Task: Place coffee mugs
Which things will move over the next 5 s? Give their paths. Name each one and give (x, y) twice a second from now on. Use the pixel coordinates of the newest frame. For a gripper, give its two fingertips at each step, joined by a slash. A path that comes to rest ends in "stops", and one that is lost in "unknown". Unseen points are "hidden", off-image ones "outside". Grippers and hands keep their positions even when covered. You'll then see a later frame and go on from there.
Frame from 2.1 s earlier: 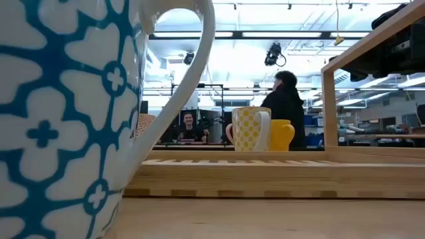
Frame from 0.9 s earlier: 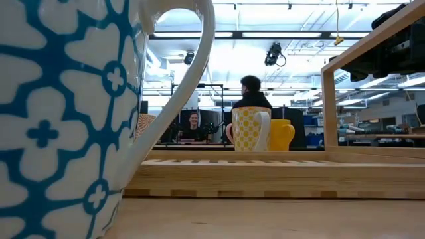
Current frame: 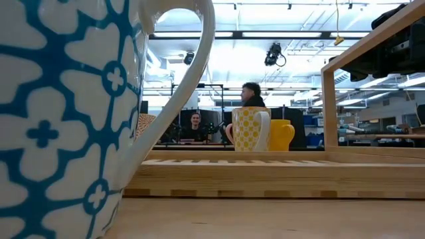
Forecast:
robot's right gripper: (327, 63)/(327, 63) (326, 48)/(326, 48) (330, 22)/(329, 24) (334, 8)/(329, 22) (322, 26)/(323, 39) (305, 50)/(313, 57) (289, 72)/(298, 80) (288, 90)/(298, 94) (285, 115)/(295, 117) (285, 129)/(295, 131) (286, 132)/(292, 132)

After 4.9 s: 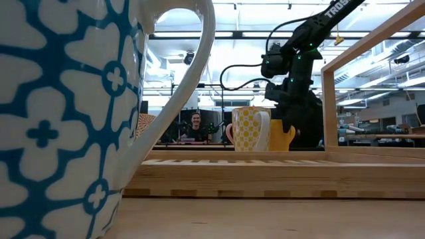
yellow faceted mug: (279, 136) (278, 136) (276, 134) (267, 121) (259, 94) (248, 71) (243, 52) (251, 33) (262, 13) (284, 9) (305, 8)
robot's right gripper: (286, 131)/(292, 133) (288, 132)/(290, 132) (288, 130)/(290, 131) (279, 116)/(282, 116) (271, 87)/(273, 88) (268, 63)/(268, 65) (267, 48)/(266, 51) (282, 18)/(278, 23) outside outside outside

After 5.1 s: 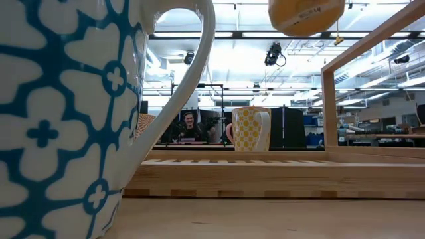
yellow faceted mug: (307, 9) (314, 5) (376, 21) (383, 51) (385, 66) (387, 66) (396, 61) (400, 74) (390, 74) (383, 94) (381, 108)
wooden tray with handles: (282, 166) (282, 166) (282, 166) (282, 166) (282, 167) (282, 168) (283, 167) (283, 167) (277, 166) stops
robot's right gripper: outside outside outside outside outside outside outside outside outside (416, 74)/outside outside

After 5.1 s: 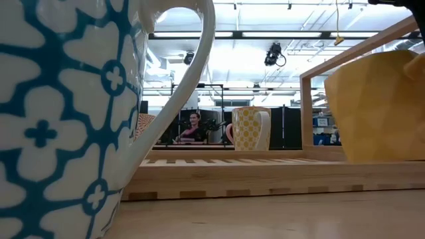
robot's right gripper: outside outside outside outside outside outside outside outside (270, 19)/(275, 23) (249, 39)/(251, 44) (235, 41)/(237, 45)

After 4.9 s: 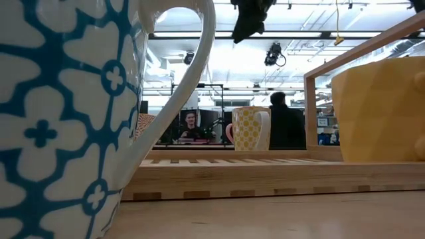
robot's right gripper: (233, 38)/(235, 43) (254, 53)/(258, 58) (266, 74)/(270, 78) (264, 92)/(268, 96) (260, 104)/(264, 108) (260, 108)/(264, 112) (262, 108)/(265, 112) (260, 117)/(264, 120) (256, 118)/(259, 120) stops

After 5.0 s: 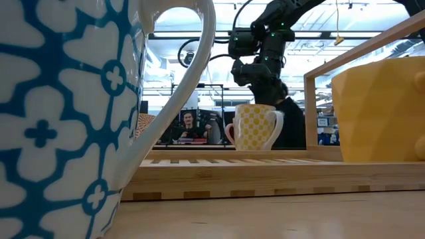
white mug with yellow dots: (256, 129) (268, 114) (280, 103) (290, 109) (293, 114) (298, 119) (304, 123) (308, 126) stops
robot's left gripper: (110, 58)/(110, 58) (110, 58)/(110, 58) (110, 58)/(110, 58) (110, 58)/(110, 58) (110, 58)/(110, 58) (110, 58)/(110, 58) (110, 58)/(110, 58) (110, 58)/(110, 58) (110, 58)/(110, 58) (111, 58)/(111, 58) (113, 49)/(113, 49)
robot's right gripper: (259, 118)/(260, 118) (267, 98)/(267, 98) (275, 90)/(275, 90) (284, 95)/(284, 96) (295, 101)/(295, 101) (300, 107)/(300, 107) (300, 108)/(300, 109) (300, 108)/(298, 109) (300, 107)/(298, 109) (275, 86)/(275, 90) (255, 61)/(255, 71)

